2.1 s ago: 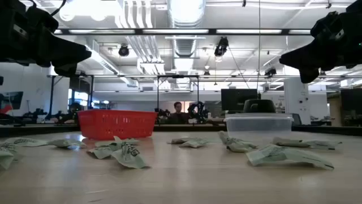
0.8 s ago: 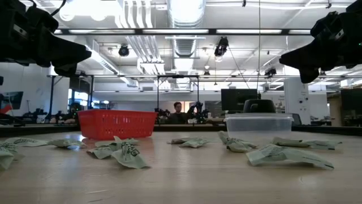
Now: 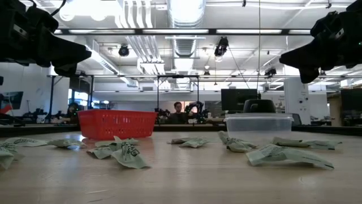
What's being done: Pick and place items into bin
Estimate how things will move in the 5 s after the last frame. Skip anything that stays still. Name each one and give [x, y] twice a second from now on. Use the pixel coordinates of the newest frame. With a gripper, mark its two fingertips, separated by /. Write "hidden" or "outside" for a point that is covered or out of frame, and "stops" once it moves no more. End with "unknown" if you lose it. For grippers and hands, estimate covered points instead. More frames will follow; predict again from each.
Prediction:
robot's left gripper: [89, 60]/[84, 56] [90, 60]/[86, 57] [95, 50]/[93, 48] [91, 12]/[87, 4] [91, 15]/[89, 6] outside outside [136, 2]/outside [89, 30]/[85, 17] [43, 88]/[37, 83] [29, 122]/[20, 122]
robot's right gripper: [281, 58]/[279, 60] [279, 52]/[278, 55] [279, 39]/[277, 43] [279, 37]/[278, 41] [279, 28]/[278, 32] outside outside outside outside outside outside

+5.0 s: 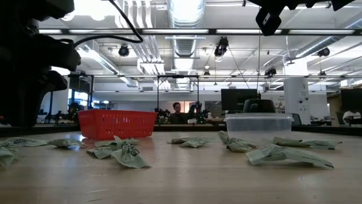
pale green packet: [27, 142] [27, 142] [27, 142] [26, 143] [25, 143] [25, 143] [25, 143] [25, 143] [24, 142] [27, 133] [60, 94]
robot's left gripper: [29, 123]/[20, 122] [31, 126]/[22, 127] [34, 141]/[24, 142] [33, 145]/[20, 146] [38, 121]/[27, 123] [21, 128]/[7, 131] [23, 127]/outside [17, 143]/outside [6, 146]/outside [8, 141]/[3, 142] [37, 95]/[37, 95]
robot's right gripper: outside outside outside outside outside outside outside outside/[245, 2] [246, 0]/[245, 5] stops

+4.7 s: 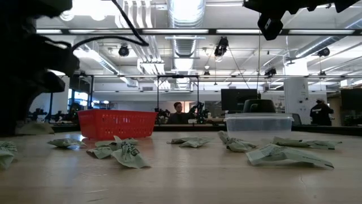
pale green packet: [31, 129] [80, 71] hidden hidden hidden hidden hidden hidden hidden hidden hidden
robot's left gripper: [14, 129]/[12, 129] [73, 77]/[73, 77] [101, 93]/[101, 93] [109, 95]/[108, 99] [121, 49]/[121, 47] [120, 49]/[120, 47] [120, 49]/[120, 47] [120, 50]/[120, 47] stops
robot's right gripper: [246, 0]/[245, 5] [246, 8]/[244, 12] [245, 10]/[244, 14] [248, 6]/[246, 10] [314, 2]/[310, 8] outside outside outside outside outside outside

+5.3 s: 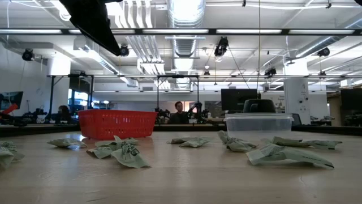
pale green packet: hidden hidden [333, 81] [285, 85] [262, 96] [257, 116] [253, 132] stops
robot's left gripper: [119, 52]/[119, 50] [119, 52]/[118, 50] [119, 52]/[119, 49] [123, 48]/[123, 45] [123, 48]/[124, 45] [124, 47]/[124, 43] [66, 48]/[52, 39] [65, 81]/[46, 79] [64, 130]/[45, 134] [80, 130]/[62, 133] [70, 141]/[51, 145]
robot's right gripper: outside outside [338, 84]/[338, 84] [272, 84]/[272, 84] [262, 99]/[262, 99] [258, 101]/[257, 100] [269, 70]/[266, 72] [330, 27]/[320, 37] outside outside outside

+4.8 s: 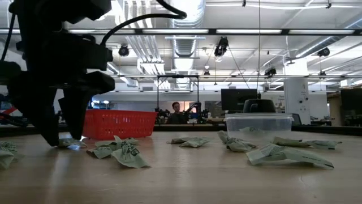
pale green packet: [67, 143] [63, 143] [78, 118] [104, 89] hidden hidden hidden hidden hidden hidden hidden
robot's left gripper: [75, 137]/[58, 141] [68, 141]/[56, 144] [74, 125]/[73, 125] [115, 74]/[115, 74] [113, 94]/[112, 95] [113, 91]/[111, 95] [118, 49]/[116, 47] [105, 38]/[102, 35] [106, 38]/[103, 36] [107, 37]/[103, 35] [114, 30]/[111, 26]
robot's right gripper: outside outside outside outside outside outside [342, 59]/[336, 64] [328, 108]/[325, 111] [317, 136]/[322, 135] [320, 145]/[328, 144] [332, 151]/[338, 149]

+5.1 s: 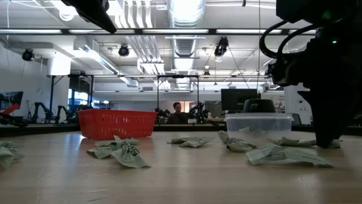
pale green packet: [320, 144] [323, 138] [318, 101] [273, 70] [259, 93] [256, 104] [254, 113] [253, 130] stops
robot's left gripper: [114, 29]/[112, 25] [115, 28]/[112, 24] [121, 23]/[119, 19] [125, 24]/[123, 20] [129, 34]/[128, 31] [130, 33]/[129, 30] [130, 31]/[129, 28] [129, 32]/[127, 28] [136, 23]/[135, 18] [108, 25]/[99, 15] [92, 91]/[75, 90]
robot's right gripper: [333, 150]/[338, 149] [334, 142]/[334, 142] [324, 105]/[324, 105] [279, 74]/[279, 74] [267, 95]/[267, 94] [263, 106]/[263, 106] [262, 106]/[262, 105] [257, 84]/[258, 82] [290, 37]/[289, 41] [346, 39]/[339, 45] [353, 54]/[347, 59]

